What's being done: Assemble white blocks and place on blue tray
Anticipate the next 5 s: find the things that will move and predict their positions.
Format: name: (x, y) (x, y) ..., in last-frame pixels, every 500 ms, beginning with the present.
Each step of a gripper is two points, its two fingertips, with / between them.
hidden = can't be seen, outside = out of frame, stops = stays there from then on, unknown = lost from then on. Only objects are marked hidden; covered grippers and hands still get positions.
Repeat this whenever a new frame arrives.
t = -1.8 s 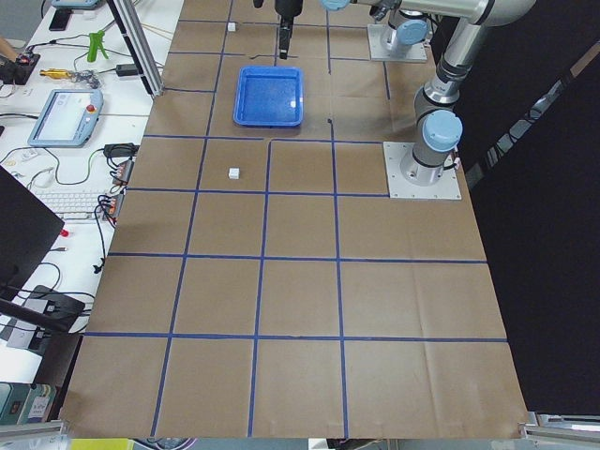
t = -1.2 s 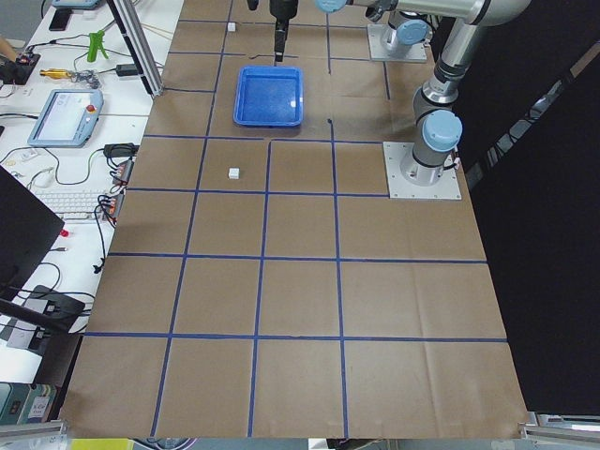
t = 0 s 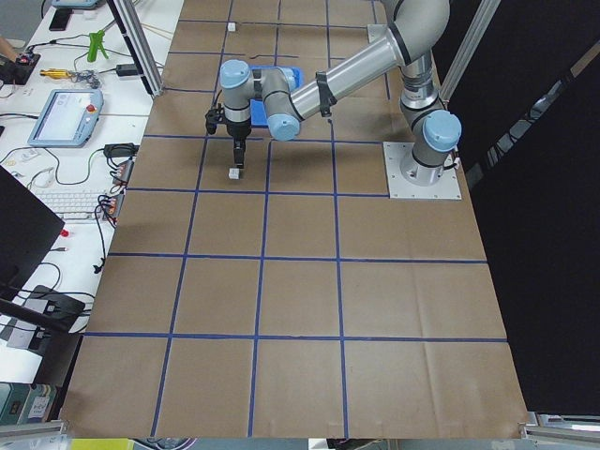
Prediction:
white block: (234, 173) (234, 173) (234, 173) (237, 165) (243, 138) (250, 111) (262, 93) (270, 87) (272, 92) (273, 100) (274, 100)
white block: (232, 27) (232, 27) (232, 27) (232, 27) (232, 27) (232, 27) (232, 27) (232, 27) (229, 18) (226, 5) (243, 9)
robot's left gripper: (241, 166)/(243, 148) (236, 176)/(238, 157) (233, 177)/(236, 160) (234, 177)/(237, 167) (230, 167)/(232, 160) (242, 118)/(246, 112) (261, 94)/(267, 90) (268, 89)/(275, 87) (268, 95)/(276, 95) (270, 103)/(278, 103) (272, 103)/(280, 103)
robot's right gripper: outside outside outside outside (243, 7)/(224, 6) (243, 21)/(225, 21) (243, 26)/(225, 25) (238, 28)/(230, 27) (233, 21)/(226, 20) (232, 7)/(225, 6) (248, 4)/(241, 4)

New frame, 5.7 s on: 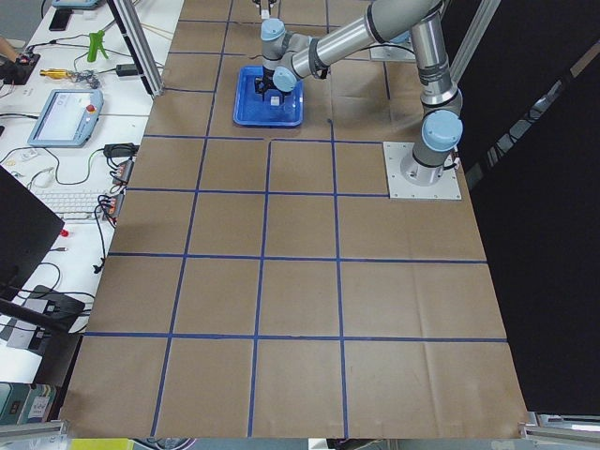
white block: (265, 14) hidden (266, 30) (264, 50) (265, 65) (268, 76) (271, 87) (272, 91) stops
robot's left gripper: (264, 99)/(282, 100) (262, 69)/(286, 70) (276, 39)/(301, 38) (274, 50)/(298, 42) (274, 68)/(285, 51) (290, 69)/(287, 52) (292, 68)/(290, 51) (292, 67)/(291, 50) stops
robot's right gripper: (271, 17)/(263, 17) (274, 25)/(266, 25) (272, 32)/(264, 31) (270, 53)/(262, 52) (272, 78)/(264, 77) (276, 85)/(268, 84) (277, 91)/(269, 90) stops

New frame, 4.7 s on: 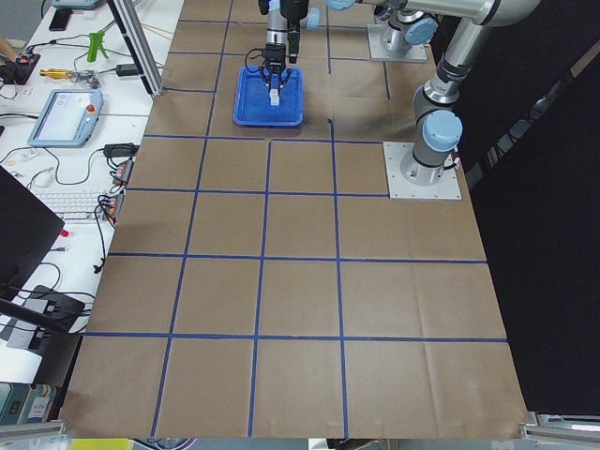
robot's right gripper: (279, 95)/(271, 94) (280, 95)/(272, 94) (281, 96)/(273, 95) (281, 97)/(273, 96) (281, 97)/(273, 96) (282, 97)/(273, 96) (283, 97)/(271, 96) (284, 92)/(264, 90) (283, 74)/(263, 71) (285, 41)/(265, 38) (275, 11)/(263, 2)

